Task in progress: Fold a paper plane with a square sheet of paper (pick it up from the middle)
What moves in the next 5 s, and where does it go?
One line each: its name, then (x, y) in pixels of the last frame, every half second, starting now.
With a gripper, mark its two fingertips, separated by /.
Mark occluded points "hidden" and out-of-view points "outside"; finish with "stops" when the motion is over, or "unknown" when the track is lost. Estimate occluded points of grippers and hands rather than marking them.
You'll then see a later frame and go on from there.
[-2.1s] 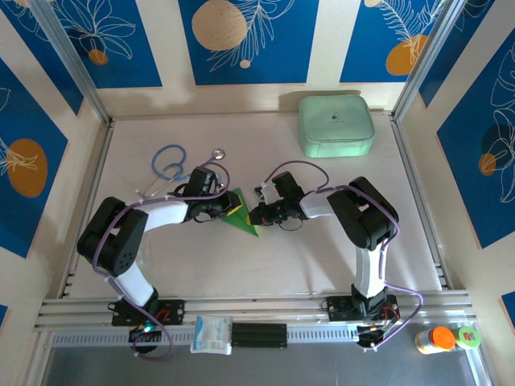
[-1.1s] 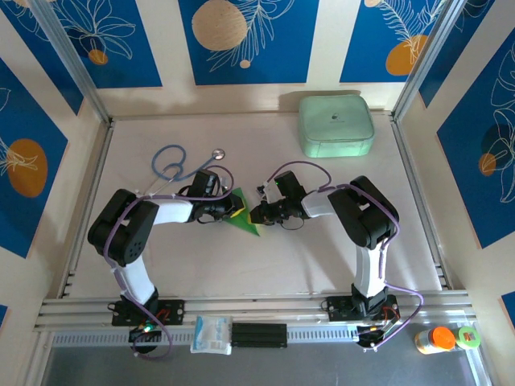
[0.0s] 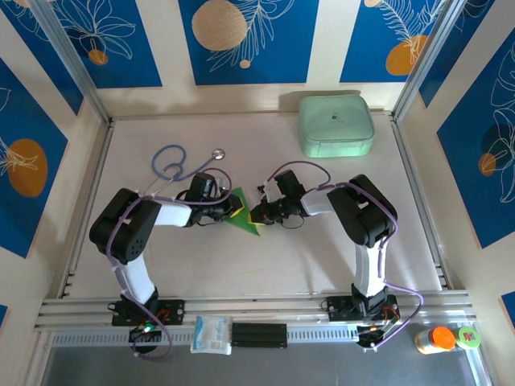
robot's right gripper: (250, 221)/(251, 221) (249, 220)/(251, 221) (252, 222)/(255, 223) (253, 214)/(257, 215) (246, 222)/(249, 222) (249, 225)/(252, 226) (250, 226)/(253, 227) (252, 229)/(255, 229) (253, 231)/(256, 231) (256, 235)/(259, 235) (254, 230)/(257, 230)

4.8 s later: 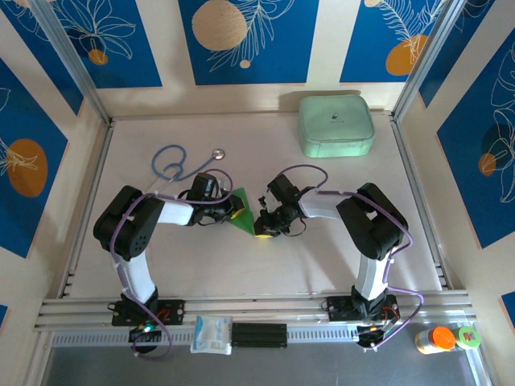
robot's left gripper: (242, 210)/(244, 207) (242, 210)/(244, 207) (242, 208)/(245, 206) (244, 208)/(247, 205) (242, 211)/(245, 209) (237, 204)/(240, 202) (221, 192)/(225, 190) (230, 188)/(232, 187) (241, 209)/(241, 208) stops
robot's right gripper: (256, 235)/(259, 235) (251, 226)/(253, 226) (252, 229)/(254, 230) (254, 230)/(256, 231) (255, 231)/(257, 231) (257, 231)/(259, 232) (258, 232)/(260, 232) (258, 232)/(260, 232) (259, 232)/(260, 232) (253, 221)/(254, 221) (250, 224)/(250, 224)

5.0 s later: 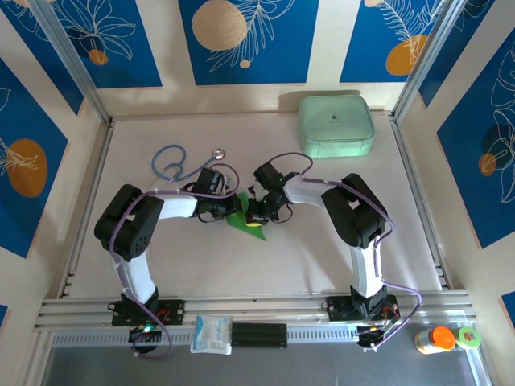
green folded paper: (242, 215) (242, 215) (242, 215) (242, 215) (242, 215) (242, 215) (241, 203) (239, 191) (240, 185) stops
robot's left gripper: (241, 209)/(241, 209) (241, 210)/(241, 210) (241, 210)/(241, 210) (242, 209)/(242, 209) (227, 190)/(236, 184) (218, 210)/(229, 200) (222, 206)/(234, 194) (236, 191)/(241, 183) (243, 188)/(245, 184) stops
robot's right gripper: (250, 224)/(250, 224) (259, 232)/(259, 232) (266, 239)/(266, 239) (270, 233)/(274, 233) (257, 212)/(263, 214) (251, 212)/(255, 213) (248, 201)/(248, 201) (248, 184)/(248, 184) (247, 182)/(247, 182) (248, 181)/(249, 182) (257, 175)/(262, 180)

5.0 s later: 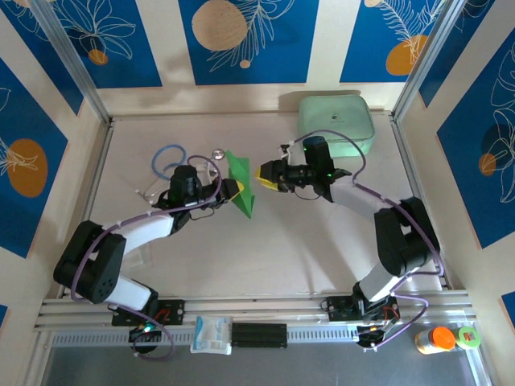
green folded paper: (240, 183) (215, 182) (219, 184) (226, 191) (231, 195) (233, 195) (233, 195) (235, 197) (257, 209) stops
robot's left gripper: (243, 187)/(243, 187) (224, 187)/(226, 187) (222, 191)/(223, 192) (223, 196)/(227, 199) (239, 201)/(247, 204) (223, 202)/(228, 201) (217, 200)/(220, 199) (221, 201)/(224, 201) (246, 215)/(248, 214) (245, 212)/(248, 211) (242, 220)/(242, 220)
robot's right gripper: (256, 175)/(262, 180) (291, 180)/(301, 185) (303, 185)/(314, 190) (303, 187)/(313, 192) (302, 187)/(312, 192) (296, 190)/(306, 196) (287, 193)/(297, 199) (281, 196)/(290, 201) (266, 207)/(270, 210) (259, 215)/(262, 216) (259, 212)/(263, 214)

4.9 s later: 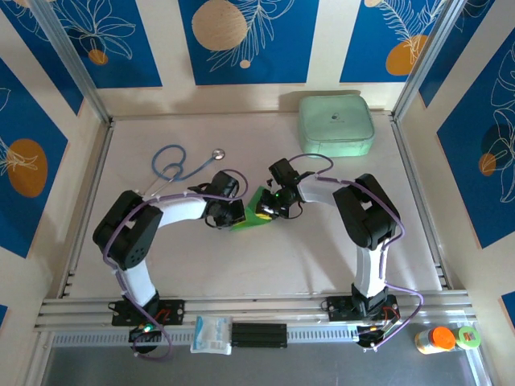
green folded paper: (256, 209) (256, 209) (255, 210) (253, 211) (253, 210) (252, 209) (251, 208) (247, 207) (245, 207) (246, 207) (255, 206)
robot's left gripper: (242, 220)/(242, 220) (241, 222)/(242, 222) (242, 222)/(245, 220) (239, 227)/(243, 224) (239, 228)/(242, 226) (239, 228)/(241, 226) (239, 227)/(240, 226) (239, 227)/(240, 226) (239, 228)/(240, 227) (239, 228)/(239, 227) (240, 211)/(245, 208)
robot's right gripper: (259, 214)/(261, 215) (270, 210)/(277, 215) (265, 214)/(273, 219) (265, 215)/(273, 220) (265, 216)/(272, 221) (263, 218)/(270, 222) (257, 218)/(264, 222) (256, 214)/(261, 218) (254, 208)/(258, 211) (255, 212)/(257, 214) (263, 206)/(263, 207)

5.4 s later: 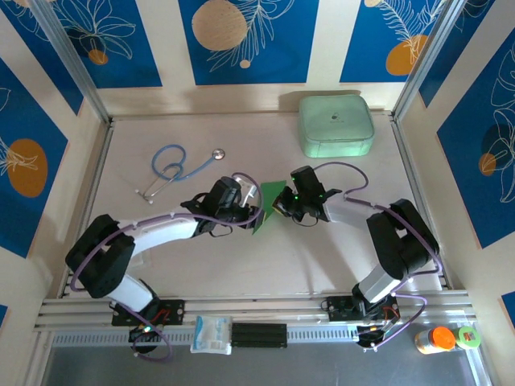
green folded paper: (270, 203) (276, 209) (277, 210) (279, 210) (280, 210) (281, 210) (282, 210) (282, 210) (282, 210) (278, 209) (273, 208)
robot's left gripper: (251, 210)/(262, 215) (261, 218)/(270, 228) (263, 220)/(268, 227) (263, 221)/(267, 226) (262, 220)/(266, 227) (263, 220)/(268, 229) (265, 222)/(268, 227) (267, 224)/(269, 227) (266, 227)/(268, 228) (264, 223)/(266, 224) (263, 219)/(264, 219)
robot's right gripper: (276, 206)/(276, 207) (280, 211)/(280, 211) (280, 212)/(280, 213) (281, 207)/(288, 215) (282, 215)/(283, 216) (283, 216)/(283, 217) (282, 215)/(284, 218) (280, 212)/(288, 221) (288, 198)/(299, 209) (290, 200)/(300, 209) (281, 207)/(292, 213)

